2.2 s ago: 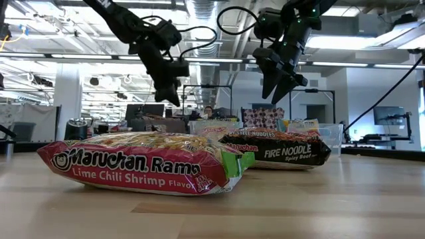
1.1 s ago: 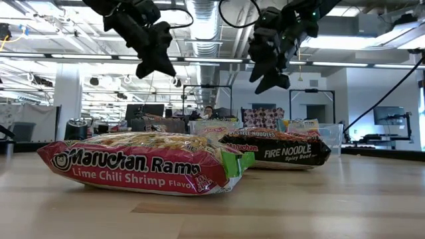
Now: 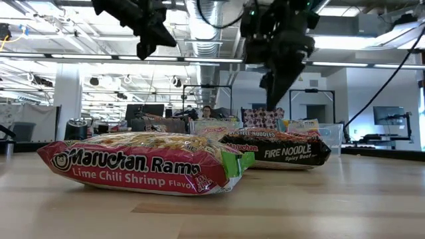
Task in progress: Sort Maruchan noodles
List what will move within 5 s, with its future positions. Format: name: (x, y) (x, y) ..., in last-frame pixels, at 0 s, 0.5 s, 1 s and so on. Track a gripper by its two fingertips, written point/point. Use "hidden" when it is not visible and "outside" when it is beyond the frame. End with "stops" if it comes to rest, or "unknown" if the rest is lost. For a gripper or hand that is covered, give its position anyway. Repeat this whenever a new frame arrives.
pink ramen packet: hidden hidden hidden (274, 119) (246, 102) (219, 89) (215, 96) (218, 109) (220, 122) (219, 127) (218, 131)
robot's right gripper: (273, 103)/(267, 111) (270, 143)/(268, 145) (272, 156)/(272, 156) (276, 130)/(276, 130) (251, 91)/(251, 91) (219, 85)/(219, 85) (221, 98)/(221, 98) (222, 109)/(222, 109) (219, 111)/(219, 110) (222, 111)/(223, 110) (213, 109)/(214, 112)

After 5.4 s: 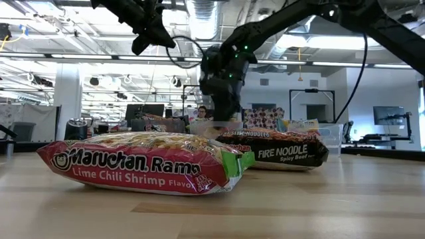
robot's left gripper: (175, 46)/(175, 46) (174, 47)/(174, 47) (171, 52)/(171, 52) (149, 70)/(150, 70) (144, 87)/(145, 87) (146, 96)/(151, 92) (141, 109)/(146, 106) (139, 110)/(145, 107) (141, 119)/(146, 116) (141, 123)/(147, 120) (146, 120)/(146, 120)
robot's right gripper: (213, 126)/(216, 128) (210, 133)/(214, 134) (210, 115)/(214, 118) (192, 97)/(194, 100) stops

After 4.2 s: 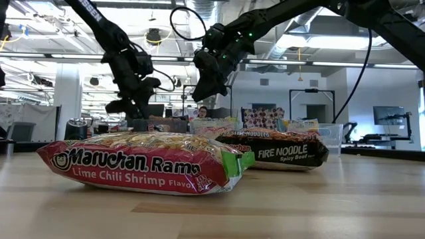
black and orange noodle packet: (163, 128) (165, 128) (162, 124) (157, 120) (156, 110) (160, 98) (159, 104) (161, 114) (159, 118) (153, 123) (154, 123)
dark grey plastic bin: (160, 135) (163, 134) (160, 133) (156, 133) (152, 134) (151, 135) (151, 135) (151, 135) (147, 135) (141, 135) (142, 135)
robot's left gripper: (142, 123)/(147, 119) (144, 122)/(147, 119) (148, 115)/(148, 115) (144, 109)/(144, 109) (155, 90)/(155, 90) (157, 80)/(157, 80) (156, 91)/(156, 91) (162, 97)/(162, 97) (156, 108)/(156, 108) stops

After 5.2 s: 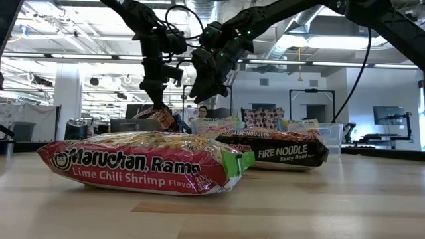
robot's left gripper: (159, 108)/(159, 109) (157, 107)/(156, 109) (159, 88)/(160, 88) (160, 48)/(162, 45) (129, 80)/(132, 78) (108, 112)/(112, 113) (109, 125)/(114, 125) (120, 126)/(125, 126) (120, 101)/(125, 101) (135, 53)/(139, 50) (131, 40)/(135, 37)
robot's right gripper: (189, 96)/(194, 102) (189, 96)/(194, 102) (186, 94)/(191, 100) (176, 86)/(181, 91) (180, 90)/(185, 96) (181, 91)/(185, 96) (181, 90)/(185, 96) (181, 91)/(185, 96) (173, 80)/(177, 85) (172, 60)/(176, 65) (176, 32)/(180, 38)

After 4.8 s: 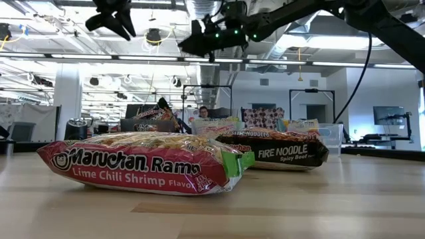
black and orange noodle packet: (156, 119) (156, 119) (156, 119) (156, 119) (156, 119) (156, 120) (156, 122) (155, 122) (152, 123) (150, 134) (151, 125)
robot's right gripper: (176, 43)/(180, 49) (172, 38)/(177, 44) (164, 77)/(169, 83) (160, 93)/(165, 97) (161, 94)/(167, 98) (162, 107)/(169, 110) (161, 105)/(168, 108) (165, 107)/(166, 108) (162, 107)/(162, 107) (165, 123)/(165, 123) (159, 112)/(160, 112)

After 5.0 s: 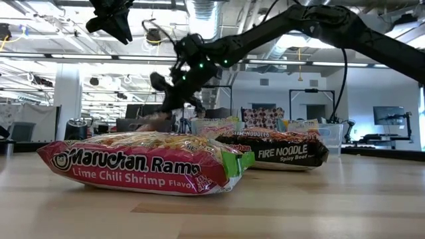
black and orange noodle packet: (151, 125) (152, 108) (152, 112) (152, 115) (153, 118) (153, 118) (153, 118) (153, 119) (153, 121) (151, 125) (148, 128)
robot's left gripper: (128, 43)/(131, 41) (128, 43)/(131, 41) (128, 43)/(131, 41) (128, 43)/(131, 41) (127, 43)/(130, 40) (148, 49)/(150, 45) (154, 87)/(158, 85) (163, 107)/(166, 106) (166, 114)/(170, 113) (154, 130)/(158, 130) (149, 137)/(152, 137)
robot's right gripper: (159, 112)/(160, 112) (158, 91)/(158, 91) (156, 93)/(158, 94) (157, 98)/(163, 103) (163, 76)/(170, 84) (199, 30)/(204, 36) (211, 30)/(216, 36) (216, 37)/(222, 43) stops

